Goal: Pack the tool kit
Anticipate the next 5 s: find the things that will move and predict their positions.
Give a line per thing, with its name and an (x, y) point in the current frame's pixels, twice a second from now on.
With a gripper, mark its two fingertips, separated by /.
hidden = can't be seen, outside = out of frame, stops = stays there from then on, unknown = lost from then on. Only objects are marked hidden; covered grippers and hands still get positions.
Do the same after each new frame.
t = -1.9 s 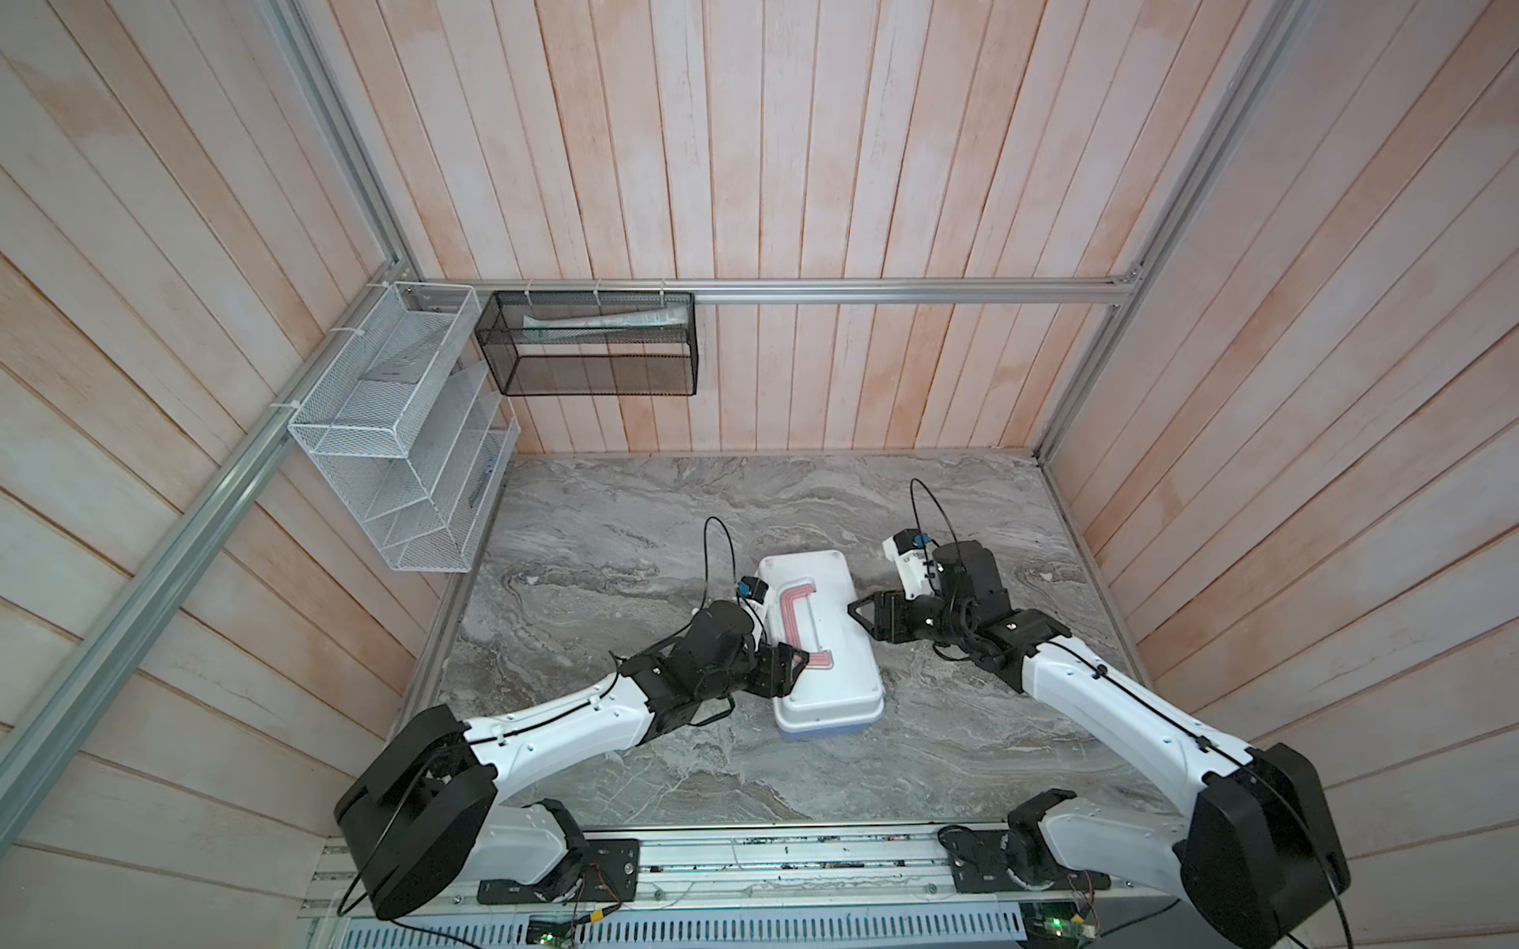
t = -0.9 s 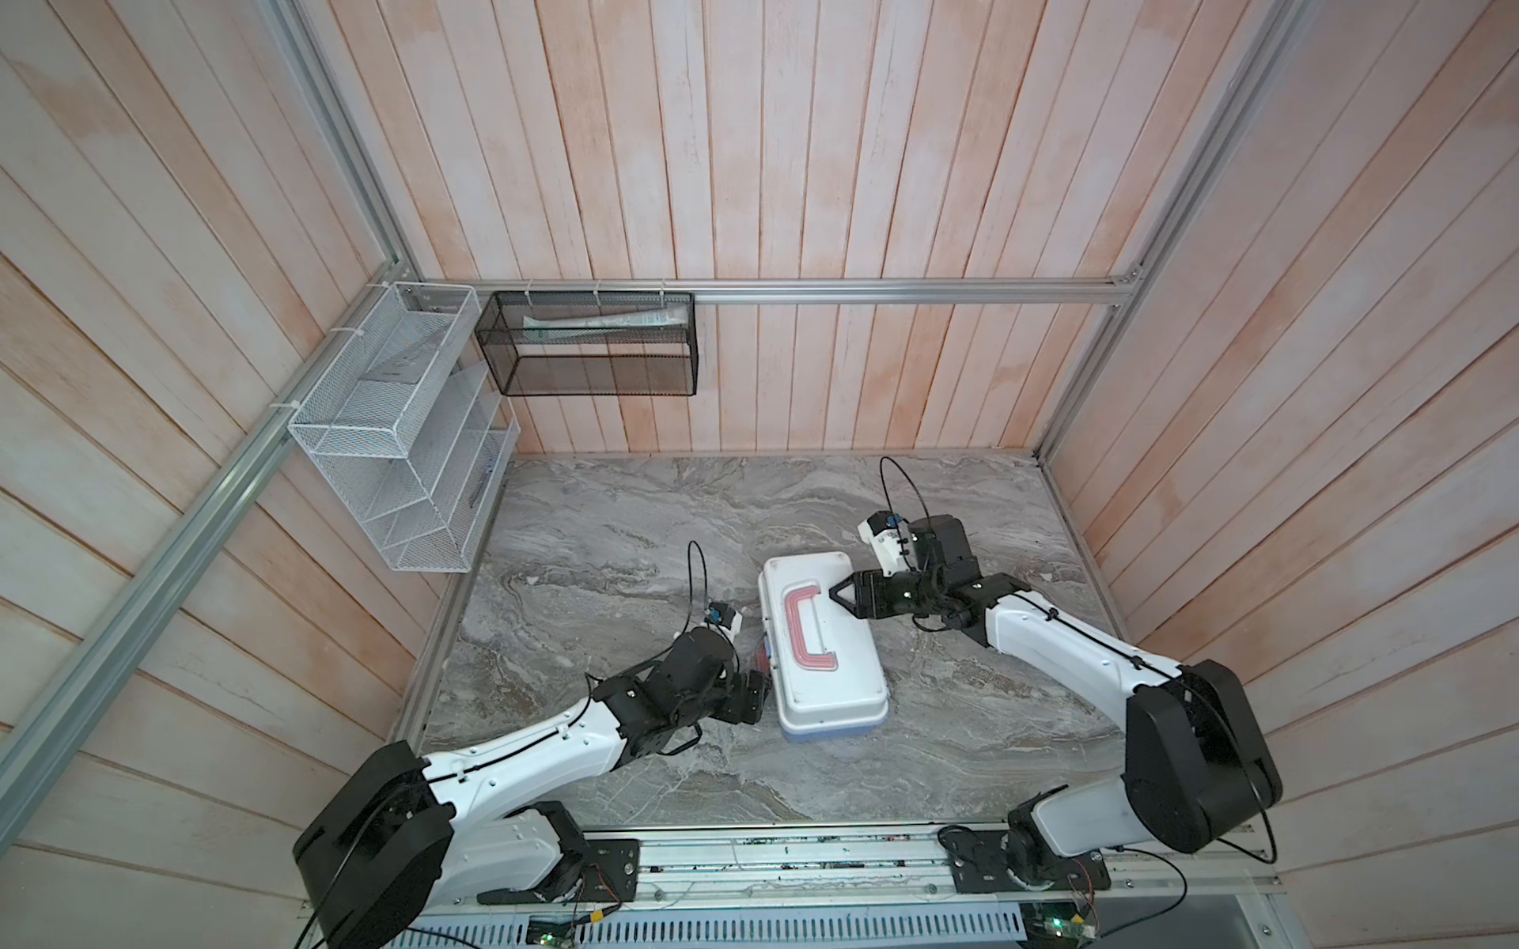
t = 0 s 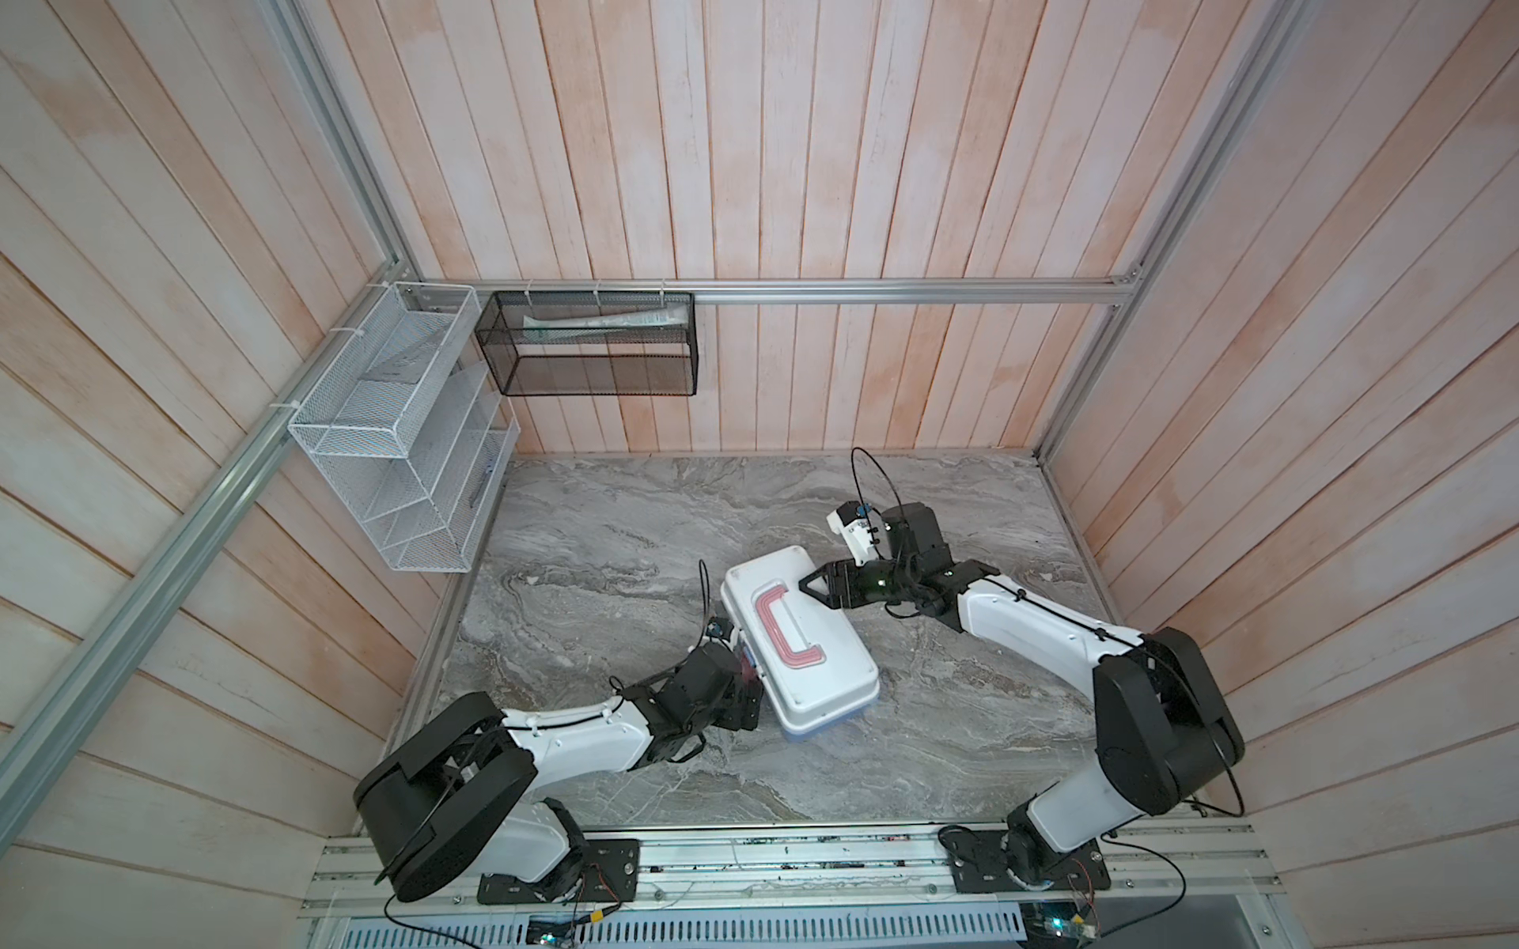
robot's left gripper: (712, 681)/(762, 692) (711, 674)/(759, 688) (701, 667)/(753, 677) (672, 679)/(724, 678) (684, 657)/(728, 653) (707, 656)/(737, 651) (713, 651)/(737, 646) (717, 643)/(736, 637) (730, 638)/(738, 635) stops
robot's right gripper: (799, 585)/(820, 581) (800, 588)/(821, 583) (808, 600)/(829, 596) (810, 605)/(831, 601) (815, 615)/(835, 611) (818, 620)/(839, 617) stops

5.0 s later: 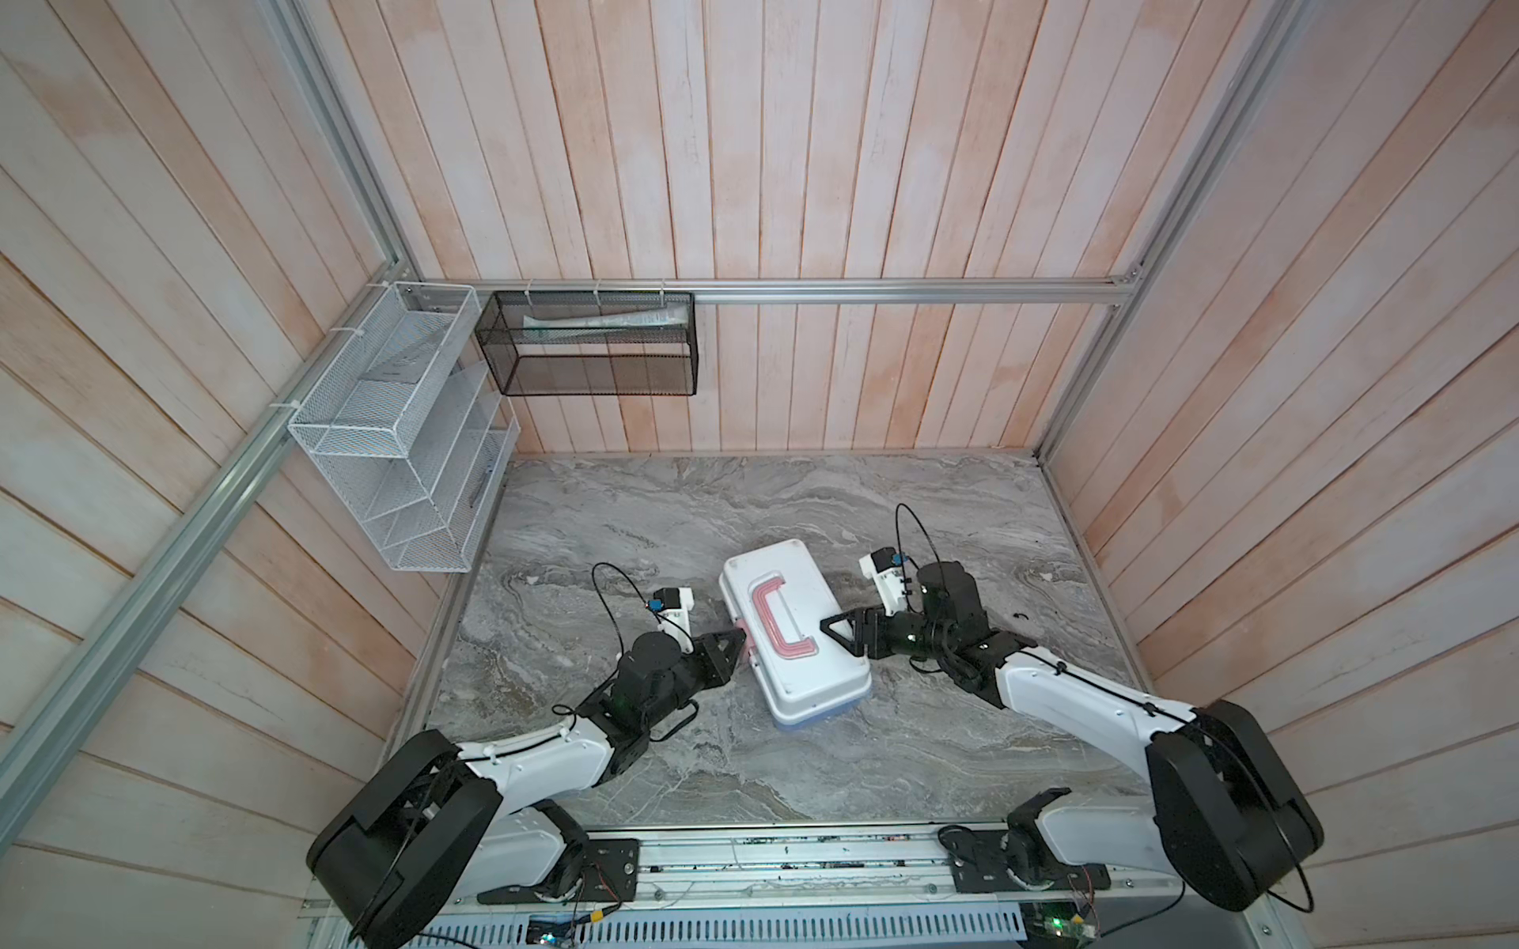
robot's left gripper: (737, 637)/(745, 634) (733, 650)/(741, 647) (735, 647)/(744, 645) (739, 646)/(747, 645) (733, 642)/(742, 640) (725, 650)/(737, 648) (730, 645)/(747, 643) (705, 675)/(722, 673) (685, 683)/(732, 682) (705, 661)/(726, 663) (729, 666)/(746, 669)

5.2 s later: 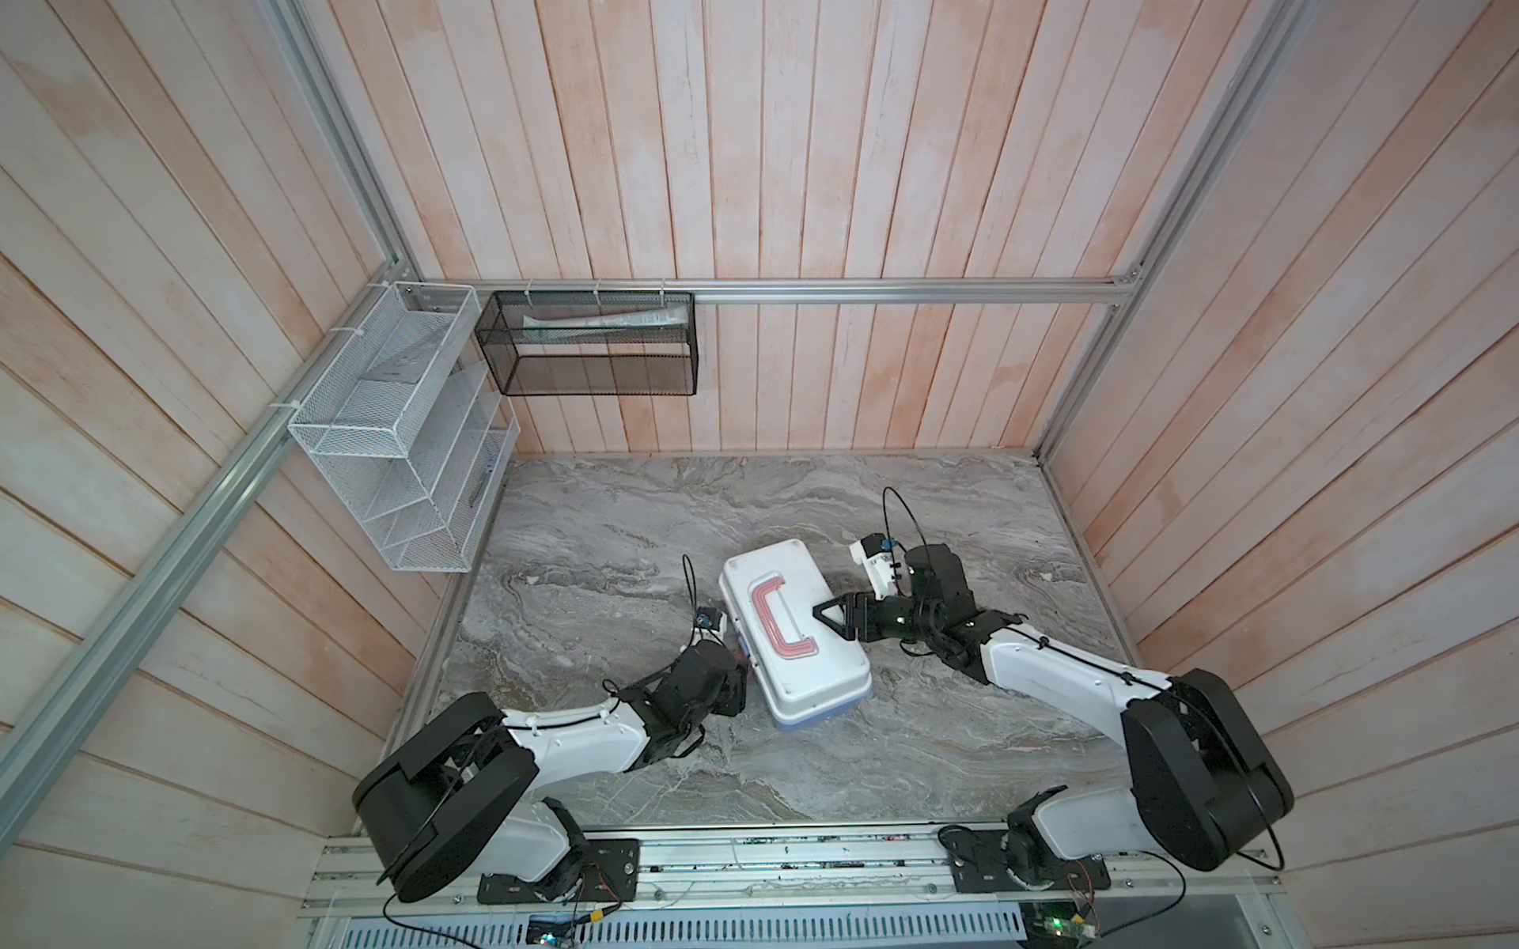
robot's left gripper: (712, 665)/(747, 671) (700, 692)/(745, 705) (714, 673)/(759, 688) (693, 660)/(741, 670) (685, 646)/(734, 650) (711, 653)/(737, 647) (722, 655)/(739, 648) (728, 649)/(743, 644) stops

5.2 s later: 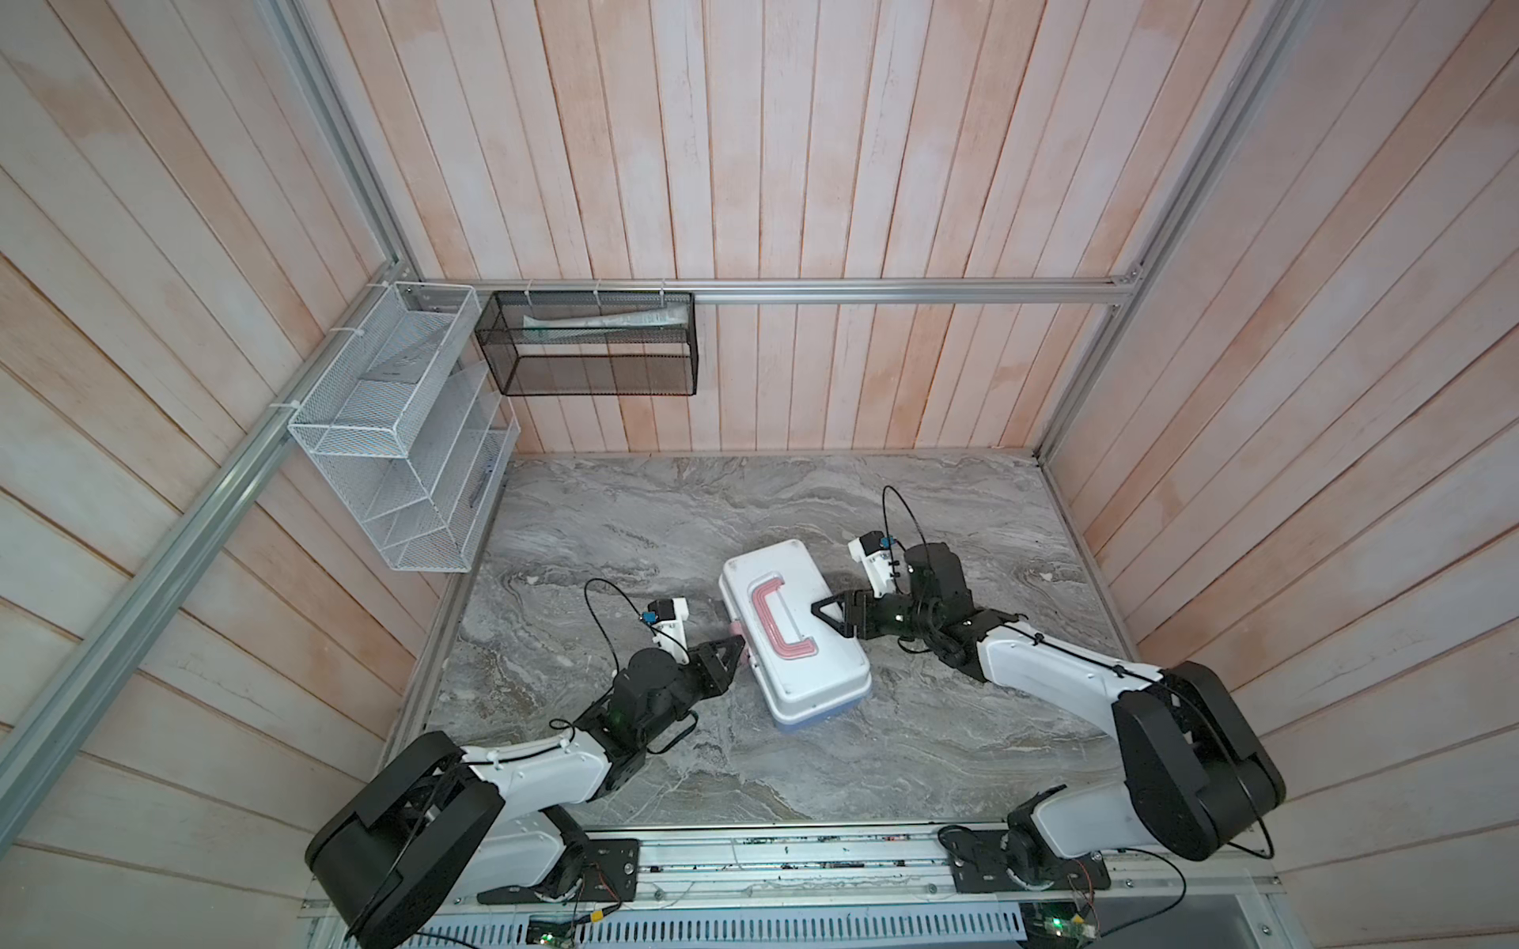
robot's left gripper: (734, 643)/(743, 640) (736, 646)/(745, 643) (735, 648)/(743, 645) (737, 649)/(745, 647) (739, 646)/(747, 645) (742, 640)/(749, 639) (721, 647)/(725, 646) (726, 662)/(727, 662) (745, 658)/(745, 658) (632, 587)/(679, 579) (515, 613)/(574, 591)
robot's right gripper: (813, 610)/(832, 607) (813, 610)/(831, 607) (812, 609)/(831, 606) (812, 609)/(831, 606) (812, 609)/(831, 606) (814, 610)/(833, 607) (816, 613)/(835, 610) (815, 612)/(834, 609) (817, 614)/(836, 612) (893, 572)/(922, 576) (998, 604)/(1039, 619)

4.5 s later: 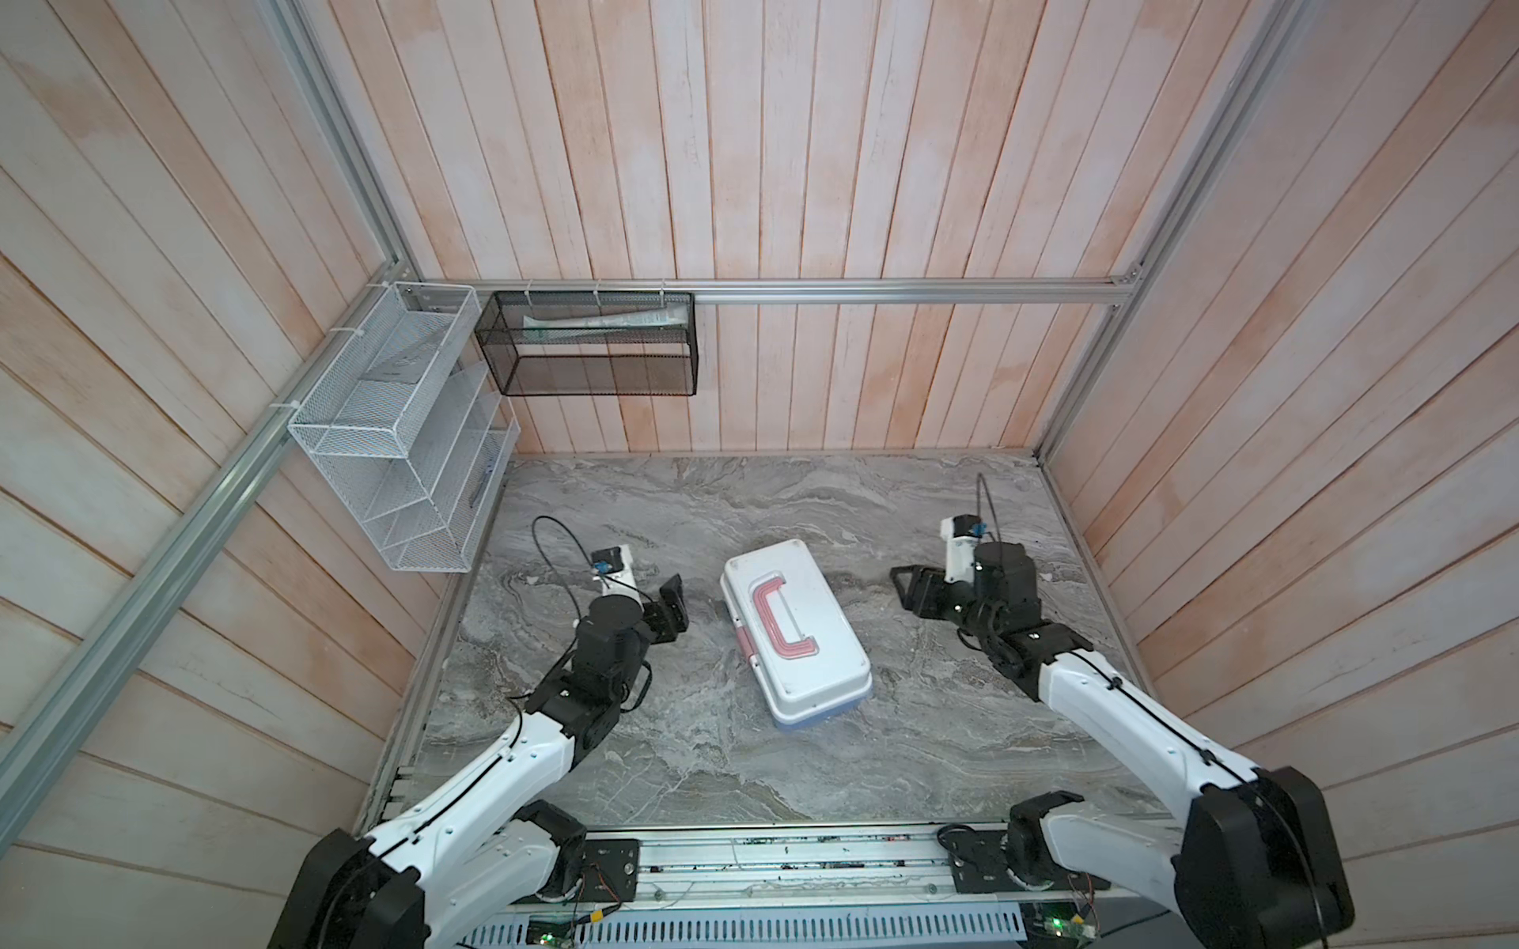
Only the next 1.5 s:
robot's left gripper: (632, 587)/(679, 579) (515, 613)/(574, 591) (549, 580)/(607, 573) unknown
robot's right gripper: (893, 572)/(922, 576) (998, 604)/(1039, 619) (978, 581)/(1037, 594) unknown

